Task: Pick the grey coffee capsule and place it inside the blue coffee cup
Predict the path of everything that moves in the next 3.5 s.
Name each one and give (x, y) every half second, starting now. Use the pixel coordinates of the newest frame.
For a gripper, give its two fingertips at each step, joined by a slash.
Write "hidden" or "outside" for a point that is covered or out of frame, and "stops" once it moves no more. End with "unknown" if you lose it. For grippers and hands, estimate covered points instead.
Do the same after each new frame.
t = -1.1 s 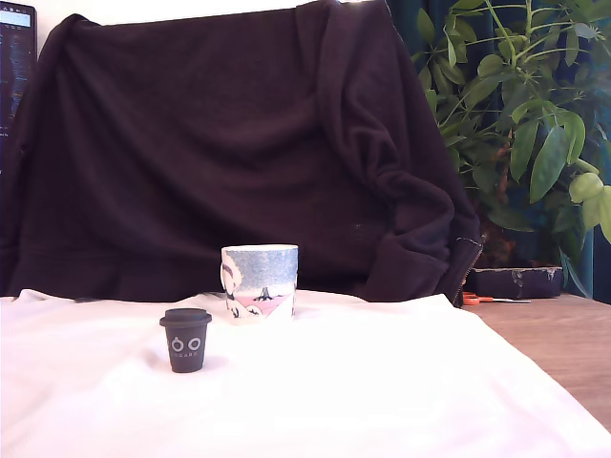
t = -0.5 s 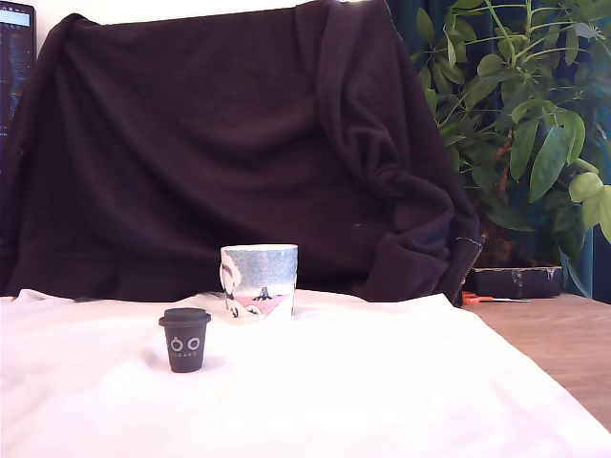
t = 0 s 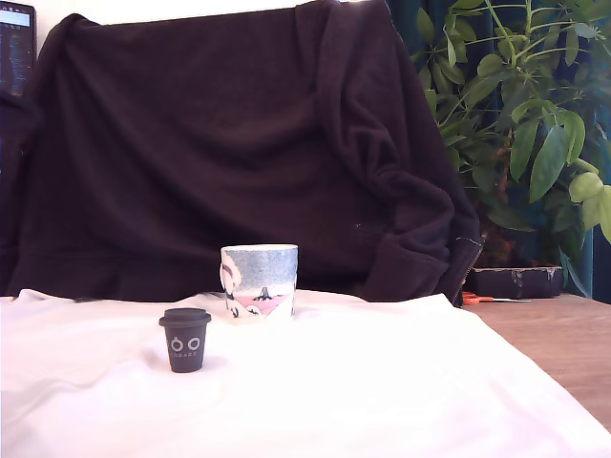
grey coffee capsule: (185, 340) (185, 340) (185, 340) (185, 340) (239, 236) (249, 188) (250, 217) hidden
gripper: (31, 116)/(33, 114) (96, 245)/(125, 239) (178, 312)/(216, 313) (196, 353)/(224, 357) (251, 251)/(265, 251) (268, 190)/(282, 187) (256, 216)/(271, 212) (251, 220)/(284, 216)

